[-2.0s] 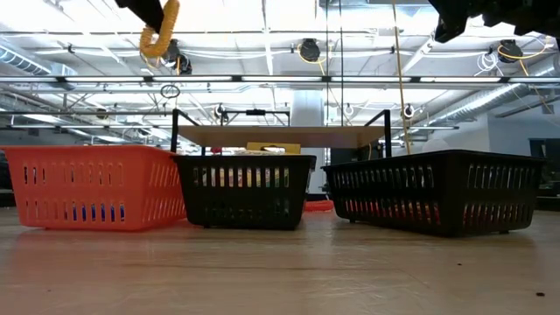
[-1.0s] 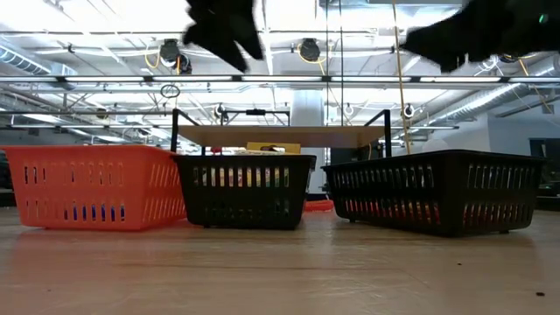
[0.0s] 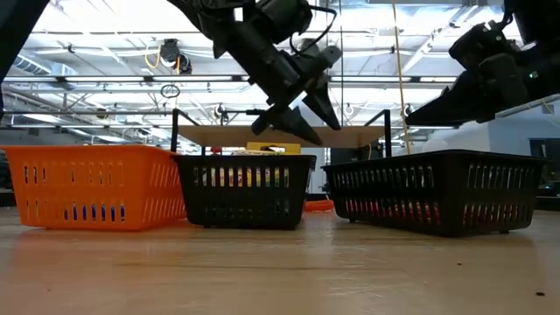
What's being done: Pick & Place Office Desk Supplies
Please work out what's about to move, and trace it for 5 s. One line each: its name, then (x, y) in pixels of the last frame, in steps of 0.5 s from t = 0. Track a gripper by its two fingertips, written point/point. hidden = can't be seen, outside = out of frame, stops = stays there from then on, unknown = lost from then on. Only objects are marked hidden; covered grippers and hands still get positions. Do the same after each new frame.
robot's left gripper: (323, 141)/(340, 128) (323, 168)/(341, 157) (324, 180)/(342, 168) (322, 185)/(340, 174) (334, 178)/(352, 163) (355, 159)/(370, 140) (363, 199)/(378, 181) (343, 177)/(357, 162) (317, 197)/(331, 189) (328, 187)/(343, 177) (324, 191)/(340, 182)
robot's right gripper: (411, 118)/(409, 121) (410, 101)/(406, 108) (409, 100)/(405, 107) stops

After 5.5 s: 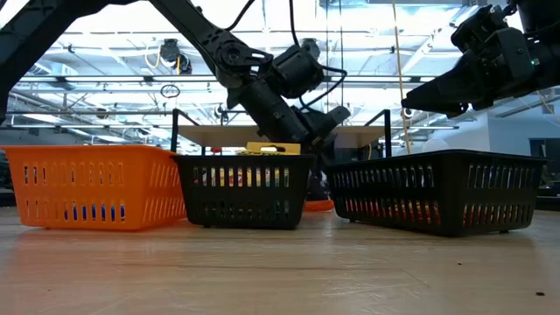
orange coil keychain: (318, 206) (318, 207) (319, 207) (319, 207) (319, 208) (328, 183) (324, 104) (267, 64) (179, 99) (158, 133) (122, 198)
robot's left gripper: (328, 196)/(345, 185) (334, 209)/(351, 197) (339, 215)/(356, 201) (336, 219)/(350, 208) (332, 223)/(334, 221) (347, 186)/(347, 186) (353, 82)/(353, 81) (305, 37)/(305, 37) (201, 77)/(201, 77) (184, 77)/(185, 75) (212, 81)/(220, 75)
robot's right gripper: (408, 97)/(404, 104) (408, 97)/(404, 103) (408, 97)/(404, 103) (408, 97)/(404, 103) (408, 97)/(404, 103) (408, 97)/(404, 103) (408, 95)/(404, 101) (406, 88)/(403, 96) (410, 66)/(403, 77) (410, 66)/(403, 77) (410, 60)/(402, 71)

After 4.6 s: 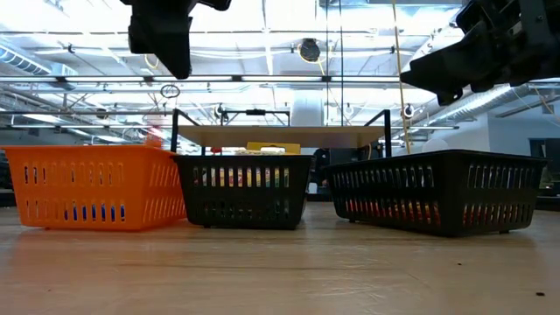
orange coil keychain: (154, 140) (114, 213) stops
robot's left gripper: (183, 77)/(184, 73) (220, 78)/(228, 75) (264, 140)/(271, 139) (288, 132)/(293, 128) (290, 124)/(295, 119) (292, 121)/(297, 115) (293, 118)/(297, 111) (293, 118)/(297, 111) (293, 118)/(297, 111) (293, 118)/(297, 110) (296, 113)/(300, 106)
robot's right gripper: (410, 66)/(403, 77) (409, 57)/(402, 69) (400, 84)/(396, 89) (400, 137)/(399, 138) (390, 177)/(391, 176) (376, 196)/(376, 191) (363, 214)/(361, 209) (367, 209)/(367, 204) (376, 218)/(375, 215) (380, 221)/(380, 220) (360, 169)/(360, 169)

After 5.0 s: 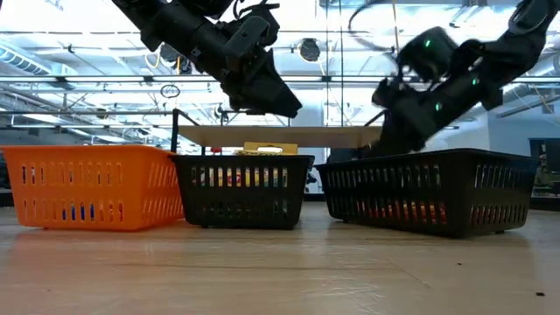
orange coil keychain: hidden (348, 93) (347, 86) (342, 66) (337, 57) (331, 52) (322, 48) (274, 43) (170, 59) (134, 69) hidden
robot's left gripper: (296, 113)/(300, 106) (308, 87)/(313, 83) (320, 62)/(325, 57) (322, 55)/(327, 50) (323, 54)/(328, 48) (324, 51)/(329, 45) (326, 46)/(327, 46) (275, 29)/(275, 28) (143, 60)/(143, 59) (136, 73)/(133, 57) (205, 68)/(217, 64)
robot's right gripper: (360, 169)/(360, 169) (359, 92)/(359, 92) (355, 74)/(355, 74) (354, 55)/(354, 55) (351, 43)/(351, 43) (344, 41)/(344, 41) (344, 36)/(343, 38) (348, 24)/(339, 42) (348, 19)/(338, 38) (347, 20)/(338, 39) (345, 20)/(342, 35)

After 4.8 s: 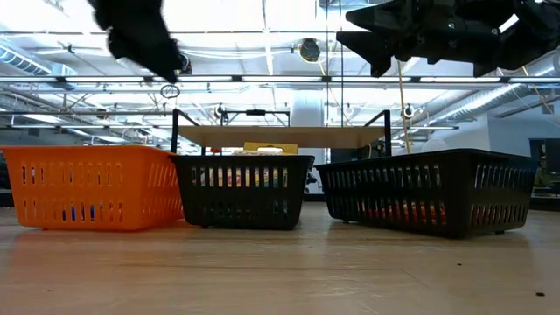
robot's left gripper: (178, 82)/(182, 70) (239, 52)/(250, 52) (259, 73)/(267, 63) (244, 158)/(254, 148) (252, 176)/(265, 168) (252, 188)/(265, 181) (250, 193)/(264, 187) (254, 200)/(267, 194) (265, 196)/(265, 196) (296, 144)/(296, 144) (235, 43)/(235, 43)
robot's right gripper: (345, 18)/(338, 36) (344, 61)/(349, 67) (344, 69)/(348, 81) (351, 87)/(351, 102) (353, 76)/(350, 89) (353, 76)/(349, 89) (353, 76)/(349, 89) (352, 75)/(349, 88) stops

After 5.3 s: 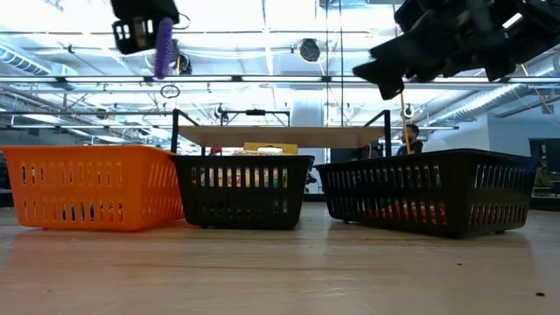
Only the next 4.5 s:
purple coil keychain: (164, 48) (128, 123) (120, 186) stops
black plastic basket: (430, 192) (430, 192) (430, 192) (430, 192) (430, 192) (430, 192) (430, 192) (433, 192) (446, 192) (444, 189)
robot's left gripper: (180, 22)/(180, 22) (154, 67)/(153, 56) (166, 104)/(166, 81) (161, 98)/(162, 71) (161, 85)/(163, 53) (165, 81)/(167, 47) stops
robot's right gripper: (368, 54)/(355, 71) (407, 20)/(380, 49) (451, 40)/(416, 57) outside/(497, 111) outside/(488, 158) (550, 153)/(473, 155) (554, 155)/(476, 160) outside/(480, 159) outside/(498, 245) (503, 200)/(500, 200)

